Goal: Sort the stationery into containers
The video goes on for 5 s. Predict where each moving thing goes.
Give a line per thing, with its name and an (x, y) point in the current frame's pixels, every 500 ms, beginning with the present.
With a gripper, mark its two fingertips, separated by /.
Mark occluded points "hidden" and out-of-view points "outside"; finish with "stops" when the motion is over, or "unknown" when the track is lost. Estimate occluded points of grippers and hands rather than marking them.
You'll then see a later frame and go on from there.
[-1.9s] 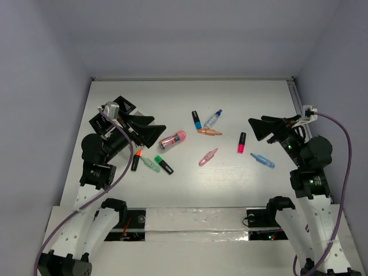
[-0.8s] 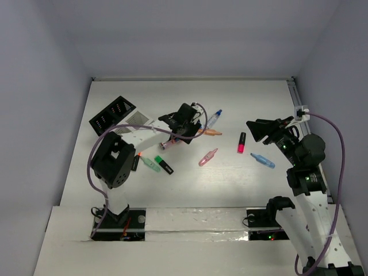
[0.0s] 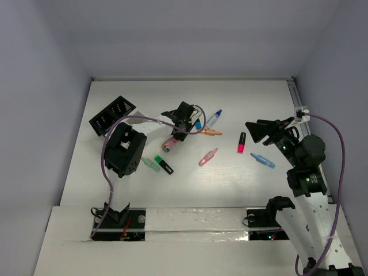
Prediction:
pink-capped clear bottle: (174, 141) (171, 120) (122, 94) (118, 100) (120, 106) hidden (122, 107) (123, 107) (123, 108) (123, 108) hidden
blue-capped clear glue bottle: (213, 120) (213, 120) (213, 120) (213, 120) (213, 120) (213, 120) (213, 120) (213, 120) (213, 120) (212, 119) (156, 76)
robot's left gripper: (178, 135)/(182, 138) (176, 95)/(184, 98) (109, 82)/(117, 79) (106, 87)/(115, 84) (110, 91)/(118, 89) (115, 90)/(126, 87) (199, 79)/(201, 80) (212, 108)/(219, 112) (215, 114)/(222, 119) (216, 116)/(220, 119) (196, 72)/(202, 74)

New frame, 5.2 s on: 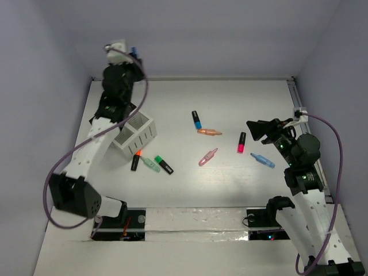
blue-capped clear glue bottle: (135, 59) hidden hidden hidden hidden hidden hidden hidden (106, 123) stops
robot's left gripper: (135, 61)/(142, 60) (82, 100)/(89, 97) (89, 104)/(95, 101) (93, 106)/(99, 104) (92, 106)/(98, 103) (91, 107)/(100, 103) (100, 94)/(108, 90) (113, 114)/(122, 113) (120, 126)/(131, 125) (117, 127)/(128, 126) (120, 128)/(131, 127)
robot's right gripper: (247, 121)/(256, 120) (245, 122)/(254, 121) (244, 122)/(253, 121) (244, 122)/(253, 121) (244, 122)/(253, 121) (244, 122)/(253, 121) (242, 124)/(243, 123) (205, 136)/(205, 136) (153, 154)/(163, 148) (129, 157)/(138, 152) (130, 162)/(139, 157)

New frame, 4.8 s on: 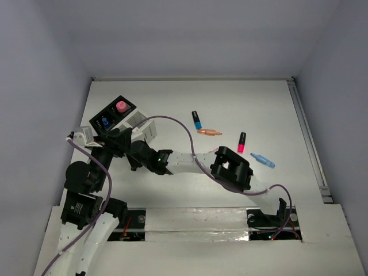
black highlighter with orange cap: (136, 160) hidden hidden (149, 172) (149, 170) (148, 169) (147, 159) (142, 113) (135, 114) (140, 123) (143, 122)
robot's left gripper: (120, 128)/(130, 127) (120, 128)/(131, 127) (120, 128)/(131, 128) (121, 127)/(132, 127) (121, 127)/(132, 126) (122, 127)/(133, 127) (119, 127)/(131, 126) (112, 127)/(134, 127) stops
robot's right gripper: (130, 158)/(139, 153) (131, 165)/(140, 160) (138, 163)/(143, 160) (149, 177)/(155, 173) (141, 178)/(149, 172) (142, 169)/(147, 165) (144, 159)/(148, 155) (138, 110)/(143, 108) (128, 107)/(133, 104) (130, 110)/(139, 106) (195, 90)/(207, 90)

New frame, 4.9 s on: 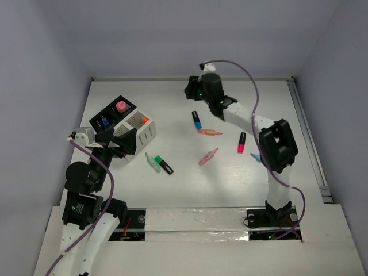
black highlighter with blue cap: (197, 120) (197, 120) (198, 116) (199, 113) (199, 113) (198, 112) (190, 106) (146, 102) (136, 112) (137, 121) (139, 122)
robot's right gripper: (183, 91)/(192, 90) (191, 112)/(202, 109) (194, 114)/(195, 113) (187, 108)/(188, 108) (192, 107)/(205, 105) (196, 109)/(201, 108) (188, 106)/(192, 106) (139, 90)/(142, 88) (129, 104)/(133, 102) (125, 113)/(136, 107) (153, 121)/(153, 121)

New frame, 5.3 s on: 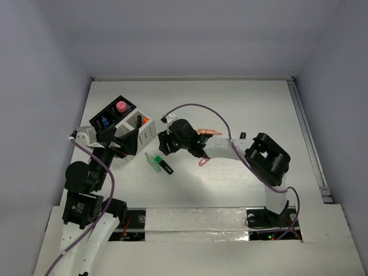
black highlighter with green cap: (164, 165) (163, 167) (164, 168) (164, 168) (165, 167) (168, 164) (152, 137) (132, 108) (133, 113) (134, 120) (134, 125)
robot's right gripper: (159, 148)/(167, 143) (157, 159)/(163, 154) (158, 160)/(164, 154) (159, 162)/(164, 158) (158, 165)/(163, 161) (163, 160)/(166, 157) (153, 139)/(157, 136) (127, 102)/(131, 100) (128, 103)/(132, 101) (134, 104)/(142, 100) (226, 114)/(236, 116)

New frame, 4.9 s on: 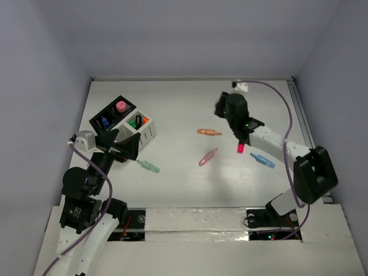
black highlighter with pink cap: (241, 143) (241, 143) (241, 143) (218, 124) (161, 103) (144, 111) (137, 116) (139, 119) stops
robot's left gripper: (119, 128)/(140, 132) (118, 130)/(140, 135) (118, 130)/(140, 135) (119, 129)/(140, 135) (119, 128)/(140, 132) (118, 128)/(140, 132) (118, 128)/(139, 131) (120, 128)/(142, 132) (136, 130)/(154, 134) stops
robot's right gripper: (216, 104)/(222, 105) (241, 135)/(255, 139) (240, 136)/(244, 137) (218, 112)/(222, 113) (145, 96)/(149, 94) (128, 103)/(132, 101) (132, 109)/(142, 103) (198, 121)/(198, 121) (201, 152)/(215, 151) (194, 166)/(209, 164) (196, 159)/(206, 158)

